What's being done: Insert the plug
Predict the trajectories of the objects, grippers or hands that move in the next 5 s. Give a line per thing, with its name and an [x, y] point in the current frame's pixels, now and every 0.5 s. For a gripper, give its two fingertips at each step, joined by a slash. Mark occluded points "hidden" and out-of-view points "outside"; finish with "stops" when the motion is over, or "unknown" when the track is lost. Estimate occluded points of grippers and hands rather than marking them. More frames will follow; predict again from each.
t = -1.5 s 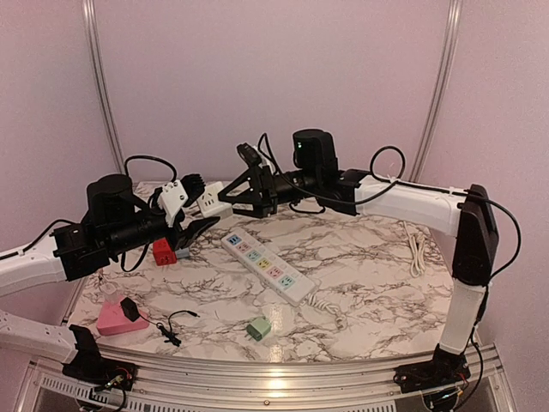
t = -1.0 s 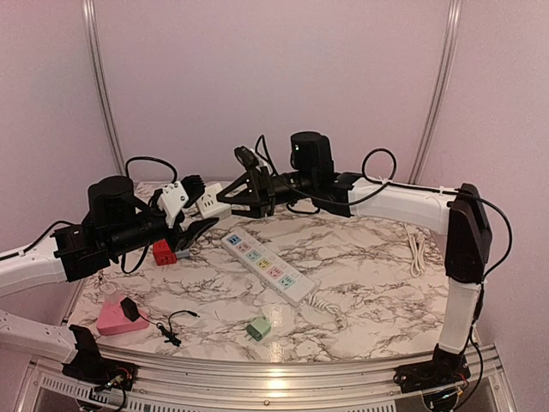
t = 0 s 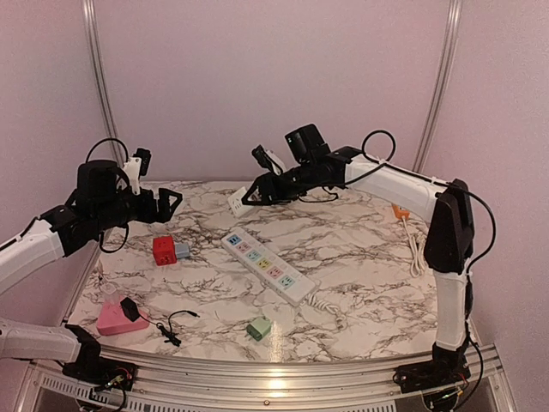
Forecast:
white cube socket adapter: [241, 202] [242, 214] [244, 226] [245, 238] [245, 238] [245, 239] [247, 239] [252, 236] stops
robot's left gripper: [152, 194]/[181, 197] [152, 222]/[178, 218] [157, 219]/[182, 215] [159, 221]/[184, 216] stops
robot's right gripper: [245, 201]/[256, 201] [259, 218]/[271, 213] [247, 235]/[257, 228] [246, 236]/[256, 229] [246, 239]/[256, 232] [247, 238]/[257, 231] [247, 240]/[257, 235] [251, 232]/[263, 229] stops

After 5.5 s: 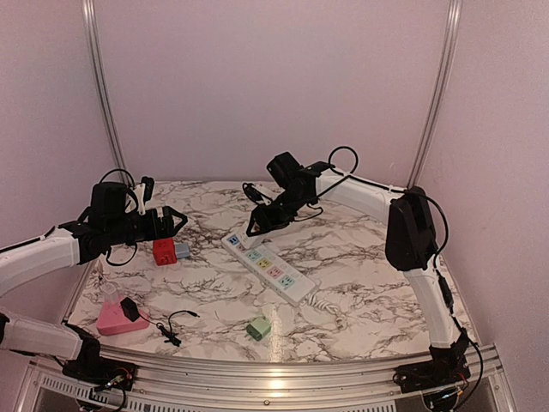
robot's right gripper: [250, 234]/[261, 231] [250, 234]/[261, 231] [250, 236]/[261, 232] [251, 237]/[262, 233] [248, 234]/[259, 230] [248, 233]/[259, 229] [250, 235]/[261, 232] [251, 236]/[262, 232] [250, 238]/[261, 232] [247, 241]/[257, 233] [254, 247]/[264, 238]

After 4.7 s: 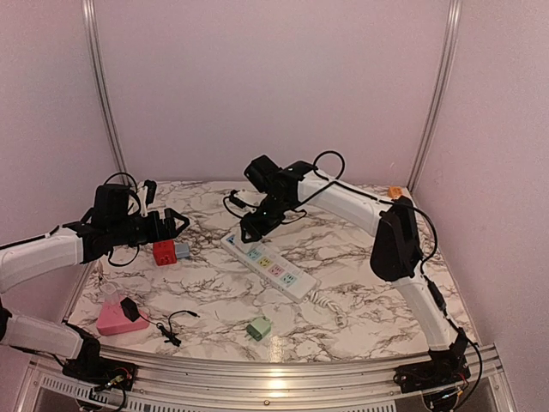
white cube socket adapter: [244, 239] [261, 249] [259, 248] [252, 245] [251, 246] [255, 261] [258, 271] [252, 271] [237, 261] [228, 253] [224, 247]
white power strip with colored sockets: [269, 265] [286, 273] [286, 272] [279, 265] [276, 264] [281, 276] [285, 285] [282, 283] [267, 276] [258, 272] [254, 270]
robot's right gripper: [247, 242]/[257, 234] [263, 252]/[273, 242] [261, 253]/[271, 242] [252, 251]/[262, 239] [252, 251]/[261, 240] [258, 270]/[265, 256] [260, 276]/[265, 261] [254, 280]/[259, 266] [246, 273]/[252, 260] [222, 254]/[234, 239] [236, 269]/[255, 244]

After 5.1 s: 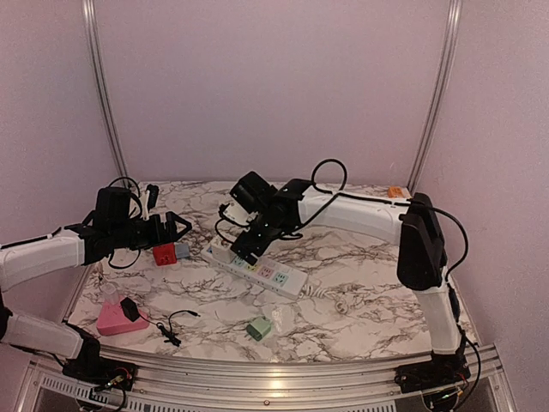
red cube socket adapter: [165, 251] [165, 251] [165, 251] [165, 251] [163, 245] [163, 241] [170, 213] [197, 205] [223, 206] [238, 221] [243, 227]
robot's left gripper: [168, 233]/[190, 226] [155, 236]/[182, 228] [149, 254]/[177, 244] [150, 258]/[174, 249] [152, 252]/[168, 246] [151, 248]/[166, 242] [156, 221]/[170, 215] [180, 211]/[191, 207] [210, 214]/[215, 216] [223, 224]/[222, 229] [229, 232]/[226, 239]
robot's right gripper: [241, 257]/[261, 230] [275, 250]/[302, 227] [304, 210]/[338, 193] [305, 216]/[339, 200] [305, 220]/[338, 203] [299, 227]/[330, 209] [270, 232]/[296, 209] [264, 237]/[287, 213] [258, 245]/[273, 218] [258, 247]/[264, 217] [254, 225]/[257, 209]

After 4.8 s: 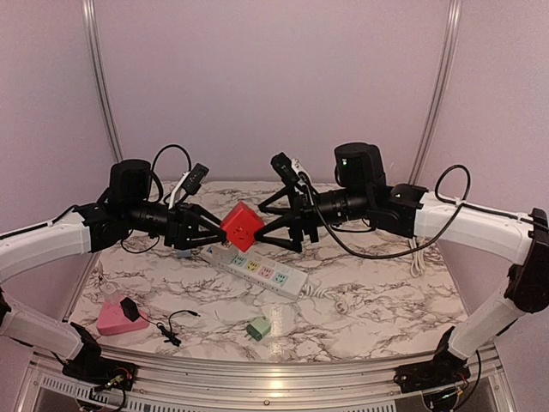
red cube socket adapter: [242, 227] [244, 229] [246, 229] [248, 229] [259, 237] [271, 245] [280, 252] [274, 255] [269, 260] stops
robot's left gripper: [228, 230]/[225, 237] [229, 232]/[226, 240] [232, 229]/[229, 237] [233, 232]/[230, 239] [227, 219]/[232, 233] [189, 217]/[209, 219] [168, 224]/[195, 220] [146, 237]/[174, 234] [135, 245]/[165, 245] stops
robot's right gripper: [256, 235]/[261, 209] [254, 226]/[252, 215] [252, 237]/[249, 224] [250, 235]/[248, 227] [254, 235]/[254, 227] [268, 245]/[275, 233] [278, 259]/[288, 247] [271, 262]/[280, 250] [268, 265]/[275, 253] stops

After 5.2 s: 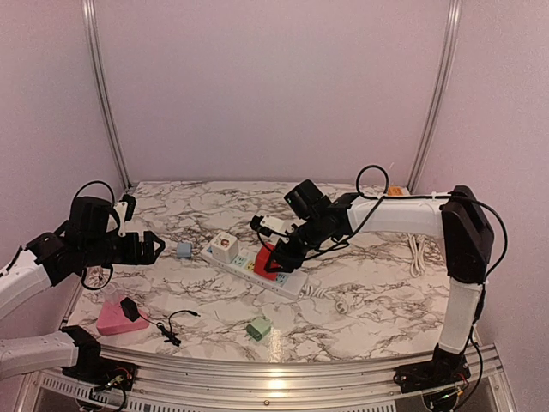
robot's right gripper: [267, 268]/[274, 255] [266, 268]/[273, 255] [267, 267]/[274, 254] [268, 257]/[276, 244] [270, 267]/[277, 255] stops

